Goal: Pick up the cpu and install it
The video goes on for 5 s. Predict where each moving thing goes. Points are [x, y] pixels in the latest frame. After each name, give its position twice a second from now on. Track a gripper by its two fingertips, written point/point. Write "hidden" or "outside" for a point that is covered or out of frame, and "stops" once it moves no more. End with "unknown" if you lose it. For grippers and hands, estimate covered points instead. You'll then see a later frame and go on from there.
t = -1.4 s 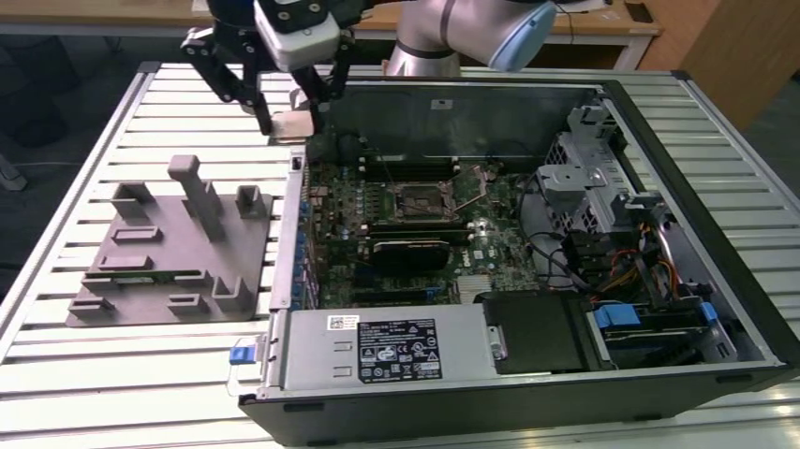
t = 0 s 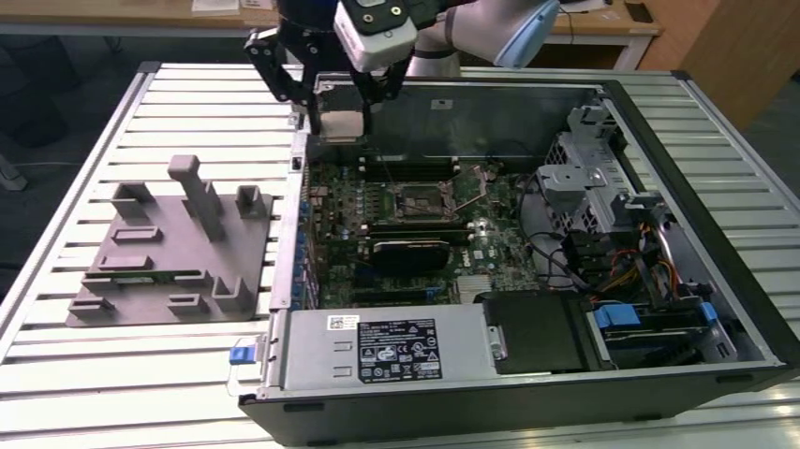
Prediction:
silver square CPU chip: [341, 126] [354, 131] [366, 136] [379, 142] [389, 146] [399, 153] [407, 158] [412, 161] [415, 163] stops
gripper: [365, 129]/[321, 129] [380, 131]/[336, 131] [390, 137]/[348, 137] [399, 144]/[358, 144] [409, 150]/[369, 149] [419, 155]/[379, 155] [425, 160]/[386, 160] [430, 164]/[392, 163] [432, 166]/[394, 166] stops

